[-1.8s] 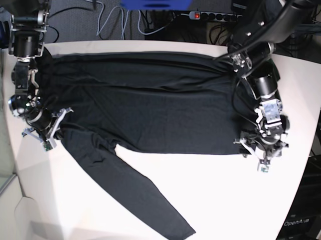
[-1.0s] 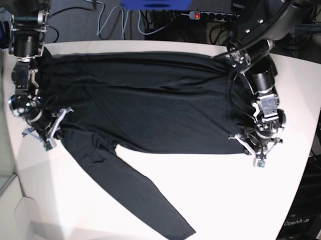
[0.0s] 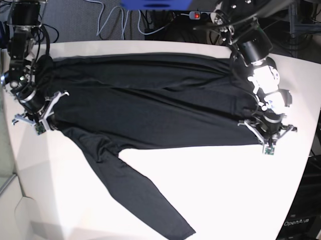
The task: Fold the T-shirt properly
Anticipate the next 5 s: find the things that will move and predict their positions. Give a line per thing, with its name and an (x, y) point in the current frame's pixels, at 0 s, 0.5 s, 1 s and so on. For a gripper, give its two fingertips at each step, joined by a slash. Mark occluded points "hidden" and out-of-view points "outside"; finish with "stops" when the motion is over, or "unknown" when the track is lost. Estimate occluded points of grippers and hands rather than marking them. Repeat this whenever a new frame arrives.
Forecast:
robot's left gripper: (262, 141)/(261, 141) (258, 135)/(257, 135) (254, 138)/(253, 138) (254, 138)/(253, 138) (255, 140)/(254, 140) (255, 140)/(254, 140) (255, 140)/(254, 140) (255, 140)/(254, 140) (255, 140)/(254, 140) (255, 140)/(254, 140) (258, 140)/(257, 140)
robot's right gripper: (58, 127)/(57, 127) (60, 125)/(54, 128) (64, 131)/(55, 135) (69, 129)/(59, 134) (78, 127)/(69, 132) (74, 130)/(73, 131) (76, 129)/(73, 131) (75, 130)/(61, 138) (80, 129)/(68, 135) (71, 137)/(70, 137) (72, 126)/(71, 127)

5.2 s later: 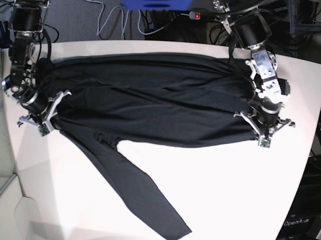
black long-sleeved T-shirt: (144, 113) (143, 109) (142, 106) (142, 104) stops
robot's left gripper: (258, 137)/(257, 137) (265, 134)/(264, 133) (269, 127)/(268, 127) (270, 114)/(269, 114) (266, 102)/(265, 102) (264, 94)/(263, 94) (265, 96)/(264, 96) (262, 101)/(260, 101) (268, 101)/(256, 100) (280, 97)/(261, 97) (278, 92)/(259, 92)
robot's right gripper: (64, 125)/(63, 126) (53, 125)/(52, 126) (53, 116)/(52, 117) (51, 102)/(50, 102) (54, 88)/(52, 88) (55, 82)/(54, 83) (58, 80)/(52, 83) (40, 91)/(32, 93) (37, 99)/(29, 101) (19, 115)/(11, 115) (48, 134)/(41, 137)

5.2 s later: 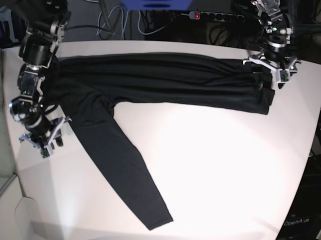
robot's left gripper: (277, 86)/(258, 86) (281, 82)/(262, 83) (284, 82)/(265, 83) (290, 79)/(272, 80) (290, 79)/(272, 81) (290, 79)/(272, 81) (290, 79)/(272, 81) (290, 80)/(272, 81) (290, 80)/(272, 82) (290, 80)/(272, 82) (289, 82)/(271, 84)
robot's right gripper: (64, 142)/(56, 145) (86, 163)/(79, 165) (100, 165)/(93, 167) (104, 166)/(97, 168) (103, 160)/(96, 162) (95, 166)/(88, 168) (101, 159)/(94, 160) (99, 158)/(96, 159) (98, 155)/(97, 155) (95, 152)/(94, 152) (103, 155)/(101, 156)

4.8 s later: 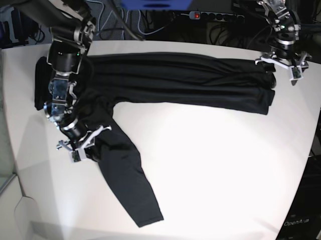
black long-sleeved T-shirt: (142, 101) (145, 100) (144, 100) (144, 100) (143, 101) (143, 101) (143, 101) (143, 100) (144, 99) (146, 96) (150, 93)
robot's right gripper: (102, 157)/(101, 158) (117, 142)/(115, 143) (124, 136)/(122, 137) (114, 149)/(102, 155) (105, 150)/(93, 156) (105, 150)/(94, 154) (108, 149)/(97, 153) (107, 150)/(106, 150) (106, 140)/(105, 140) (127, 137)/(126, 138) (154, 121)/(152, 122)

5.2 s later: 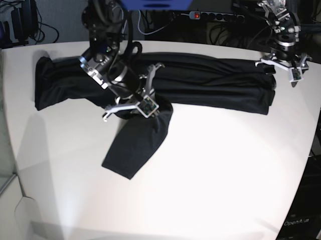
robot's left gripper: (290, 84)/(272, 86) (292, 89)/(274, 91) (292, 89)/(274, 91) (292, 89)/(274, 91) (292, 89)/(274, 91) (293, 88)/(274, 91) (294, 89)/(275, 91) (302, 103)/(283, 105) (237, 173)/(216, 165) (146, 167)/(134, 148) (134, 158)/(127, 139)
robot's right gripper: (158, 111)/(157, 112) (185, 88)/(183, 90) (193, 81)/(191, 82) (192, 77)/(191, 78) (195, 68)/(189, 77) (137, 118)/(129, 124) (133, 118)/(125, 124) (127, 124)/(120, 130) (97, 121)/(89, 127) (82, 118)/(74, 124) (83, 119)/(75, 124)

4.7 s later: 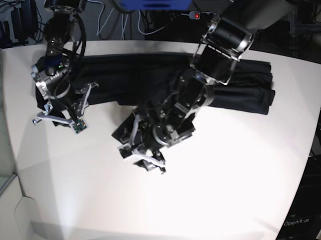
robot's left gripper: (137, 159)/(128, 140) (132, 142)/(126, 123) (126, 141)/(116, 123) (129, 142)/(119, 125) (127, 137)/(122, 128) (132, 136)/(132, 135) (129, 152)/(129, 152) (135, 151)/(134, 151) (184, 137)/(183, 137) (213, 109)/(213, 108) (241, 89)/(240, 89)
robot's right gripper: (82, 118)/(74, 124) (83, 119)/(75, 124) (87, 119)/(79, 124) (87, 119)/(79, 124) (90, 119)/(81, 125) (90, 119)/(81, 125) (90, 119)/(81, 125) (90, 121)/(82, 126) (90, 123)/(81, 128) (97, 123)/(89, 128) (97, 122)/(89, 128)

